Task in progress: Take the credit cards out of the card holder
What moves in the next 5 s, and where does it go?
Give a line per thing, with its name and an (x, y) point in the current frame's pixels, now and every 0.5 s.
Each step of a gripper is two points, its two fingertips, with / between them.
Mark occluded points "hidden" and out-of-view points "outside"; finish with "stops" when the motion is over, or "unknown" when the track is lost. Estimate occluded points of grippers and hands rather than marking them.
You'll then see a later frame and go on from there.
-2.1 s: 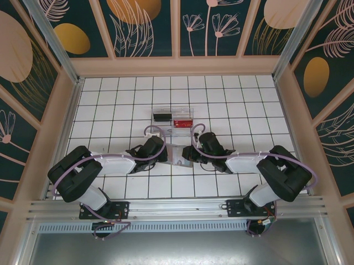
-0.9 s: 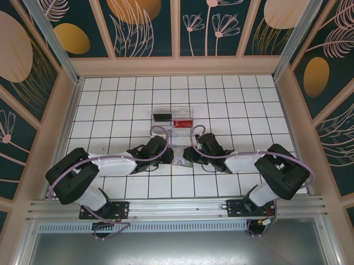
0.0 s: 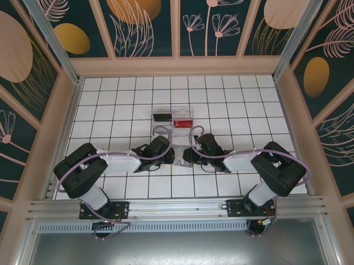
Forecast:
white credit card: (179, 156) (179, 156) (180, 154) (181, 147) (180, 131) hidden hidden hidden hidden hidden hidden
robot's left gripper: (172, 154)/(173, 154) (172, 154)/(173, 154) (172, 154)/(173, 154) (160, 141)/(174, 139) (142, 140)/(158, 137) (126, 143)/(142, 139) (117, 146)/(134, 141) (117, 146)/(133, 141) (117, 146)/(133, 142) (114, 147)/(130, 141) (113, 147)/(129, 142)
robot's right gripper: (184, 155)/(186, 155) (183, 156)/(185, 156) (184, 156)/(184, 156) (187, 149)/(187, 149) (185, 133)/(185, 133) (172, 122)/(172, 122) (169, 126)/(169, 126) (167, 127)/(167, 127) (162, 130)/(162, 129) (164, 131)/(164, 131) (166, 131)/(166, 130)

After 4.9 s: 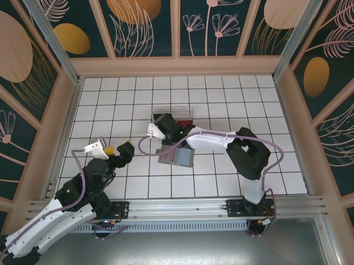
robot's left gripper: (113, 147)/(129, 142) (113, 147)/(130, 142) (114, 147)/(130, 142) (117, 147)/(133, 142) (134, 146)/(149, 143) (149, 147)/(161, 146) (159, 152)/(168, 151) (162, 152)/(171, 152) (162, 153)/(171, 152) (167, 153)/(177, 153) (172, 153)/(182, 152)
robot's right gripper: (167, 130)/(167, 130) (165, 131)/(165, 129) (165, 128)/(167, 123) (170, 120)/(174, 115) (192, 123)/(194, 123) (198, 148)/(199, 148) (194, 155)/(197, 155) (192, 156)/(195, 157) stops

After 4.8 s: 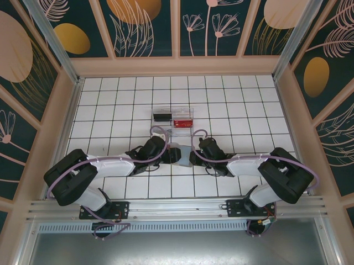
robot's left gripper: (170, 153)/(180, 153) (178, 152)/(186, 152) (172, 145)/(181, 145) (161, 149)/(165, 148) (160, 151)/(163, 151) stops
robot's right gripper: (191, 156)/(194, 156) (191, 156)/(194, 156) (191, 154)/(194, 154) (186, 155)/(190, 155) (176, 151)/(178, 152) (176, 151)/(178, 152) (175, 154)/(177, 154) (175, 154)/(175, 154) (177, 154)/(177, 154) stops

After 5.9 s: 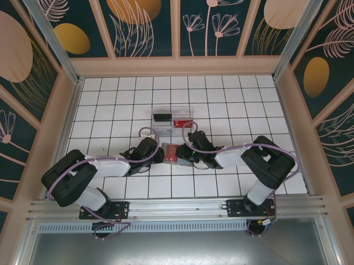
red credit card: (172, 153) (172, 153) (175, 153) (182, 151) (189, 149) (191, 141) (186, 126) hidden hidden hidden hidden
robot's left gripper: (161, 153)/(163, 153) (161, 153)/(163, 153) (161, 152)/(161, 152) (161, 152)/(161, 152) (159, 152)/(161, 152) (151, 146)/(165, 143) (140, 147)/(156, 144) (136, 148)/(151, 146) stops
robot's right gripper: (176, 152)/(179, 153) (177, 153)/(177, 153) (182, 152)/(182, 152) (189, 152)/(189, 152) (193, 148)/(193, 148) (195, 141)/(195, 141) (188, 128)/(188, 128) (185, 127)/(185, 127) stops

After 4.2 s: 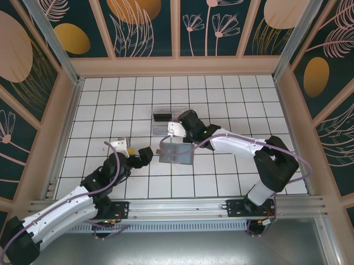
robot's left gripper: (134, 149)/(150, 147) (133, 149)/(149, 147) (133, 149)/(149, 147) (133, 149)/(149, 147) (133, 150)/(149, 148) (133, 150)/(149, 148) (133, 150)/(149, 148) (133, 150)/(149, 148) (134, 152)/(150, 150) (147, 149)/(158, 148) (159, 149)/(167, 149)
robot's right gripper: (186, 127)/(186, 126) (186, 124)/(186, 124) (183, 124)/(183, 124) (184, 123)/(184, 123) (186, 122)/(186, 122) (188, 121)/(188, 121) (188, 116)/(189, 114) (188, 117)/(191, 110) (189, 108)/(195, 103) (195, 133)/(200, 132) (194, 149)/(197, 150)

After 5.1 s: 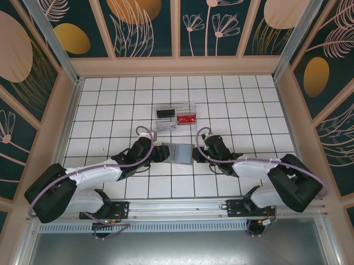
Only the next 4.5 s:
robot's left gripper: (161, 150)/(168, 149) (162, 152)/(170, 151) (160, 152)/(170, 151) (159, 151)/(169, 150) (159, 152)/(169, 150) (166, 152)/(175, 151) (173, 151)/(182, 151) (172, 148)/(181, 148) (158, 147)/(165, 147) (161, 152)/(168, 151)
robot's right gripper: (193, 151)/(196, 152) (190, 154)/(192, 154) (189, 155)/(191, 155) (188, 154)/(191, 154) (188, 154)/(190, 154) (187, 154)/(190, 154) (188, 154)/(191, 154) (190, 150)/(193, 150) (188, 150)/(192, 150) (183, 149)/(187, 149)

